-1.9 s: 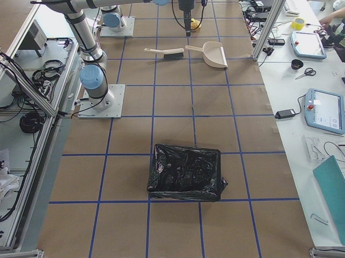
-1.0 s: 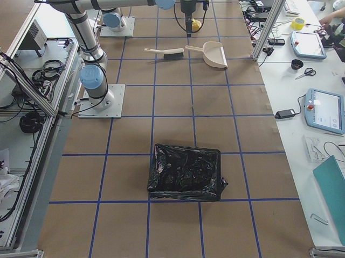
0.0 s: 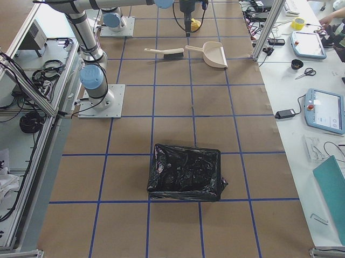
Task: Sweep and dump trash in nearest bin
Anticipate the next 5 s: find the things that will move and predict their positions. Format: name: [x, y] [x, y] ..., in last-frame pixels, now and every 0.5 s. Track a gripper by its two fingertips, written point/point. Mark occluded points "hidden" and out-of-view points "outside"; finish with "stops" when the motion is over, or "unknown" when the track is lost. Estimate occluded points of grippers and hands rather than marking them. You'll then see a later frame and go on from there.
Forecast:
robot's left gripper: outside outside outside outside outside outside [194, 0]/[195, 7] [204, 8]/[205, 14] [209, 21]/[210, 28] [205, 34]/[205, 42] [197, 42]/[197, 50]
robot's right gripper: [188, 26]/[188, 37] [188, 26]/[188, 37] [188, 26]/[188, 37] [188, 26]/[188, 37] [188, 26]/[188, 37] [181, 27]/[181, 37] [162, 32]/[163, 41] [155, 40]/[158, 48] [152, 47]/[155, 55] stops

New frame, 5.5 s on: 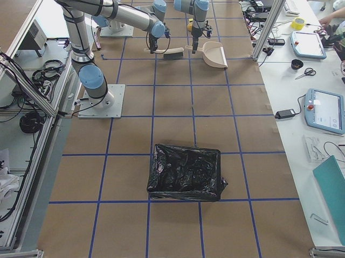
beige hand brush: [169, 53] [168, 52] [168, 52] [167, 52] [168, 51] [169, 49] [173, 43] [178, 36] [179, 32] [181, 28] [181, 28]
beige dustpan: [212, 54] [212, 55] [214, 52] [216, 41] [214, 29] [211, 17] [204, 11] [196, 5] [193, 6] [191, 8] [192, 10]
robot's left gripper: [193, 47]/[193, 54] [192, 51]/[192, 54] [193, 48]/[192, 51] [197, 34]/[196, 36] [199, 17]/[197, 19] [198, 4]/[195, 5] outside outside outside outside outside
robot's right gripper: [150, 50]/[151, 55] [150, 51]/[151, 54] [149, 50]/[149, 52] [149, 47]/[148, 50] [152, 44]/[150, 46] [154, 41]/[152, 42] [160, 34]/[157, 36] [165, 27]/[163, 29] [166, 22]/[164, 24] [167, 20]/[165, 22] [169, 21]/[167, 22]

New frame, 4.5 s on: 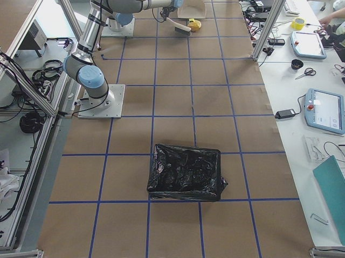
beige hand brush: [181, 28] [181, 28] [181, 28] [182, 29] [185, 29] [189, 23] [190, 17] [188, 14] [182, 25] [176, 36] [170, 46]
yellow lump of trash: [193, 26] [193, 26] [193, 26] [193, 26] [193, 25] [194, 19] [193, 14] [192, 11] [190, 9] [189, 8] [188, 7]
golden bread piece: [196, 23] [196, 23] [196, 23] [196, 23] [197, 22] [198, 17] [198, 14] [198, 13] [197, 10] [196, 8] [196, 6]
robot's right gripper: [167, 20]/[165, 22] [169, 21]/[167, 22] [168, 21]/[167, 23] [165, 20]/[164, 22] [169, 22]/[167, 24] [171, 22]/[171, 24] [174, 19]/[175, 21] [174, 18]/[175, 20] [171, 19]/[171, 21] [160, 29]/[161, 31] [151, 44]/[151, 47]

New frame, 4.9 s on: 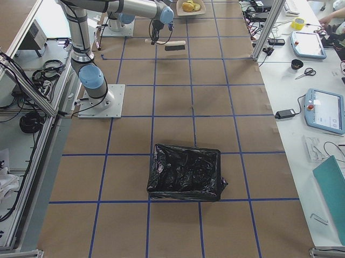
beige hand brush: [170, 45] [169, 48] [167, 52] [167, 54] stops
robot's right gripper: [152, 43]/[152, 45] [149, 47]/[148, 50] [148, 48]/[147, 50] [149, 49]/[148, 51] [151, 47]/[150, 54] [157, 41]/[155, 49] [165, 19]/[164, 28] [172, 9]/[171, 18] [183, 18]/[183, 28] [185, 26]/[187, 37] [183, 27]/[184, 38]

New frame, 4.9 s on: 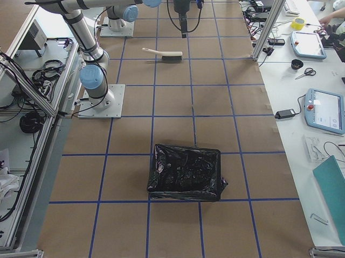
beige dustpan: hidden hidden hidden hidden hidden [219, 17] [217, 33] [215, 49] [215, 55] stops
robot's left gripper: outside outside outside outside outside [197, 10]/[197, 13] [196, 27]/[196, 30] [195, 44]/[194, 47] [196, 50]/[196, 53] [195, 52]/[195, 55] [193, 52]/[193, 55]

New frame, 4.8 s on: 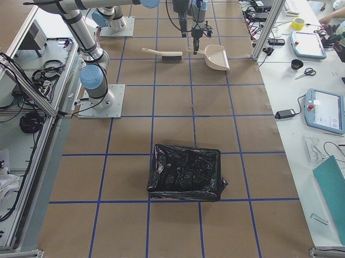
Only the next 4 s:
robot's left gripper: [194, 52]/[194, 55] [193, 53]/[193, 55] [193, 46]/[195, 53] [194, 35]/[196, 42] [193, 21]/[195, 29] [189, 5]/[191, 13] outside outside outside

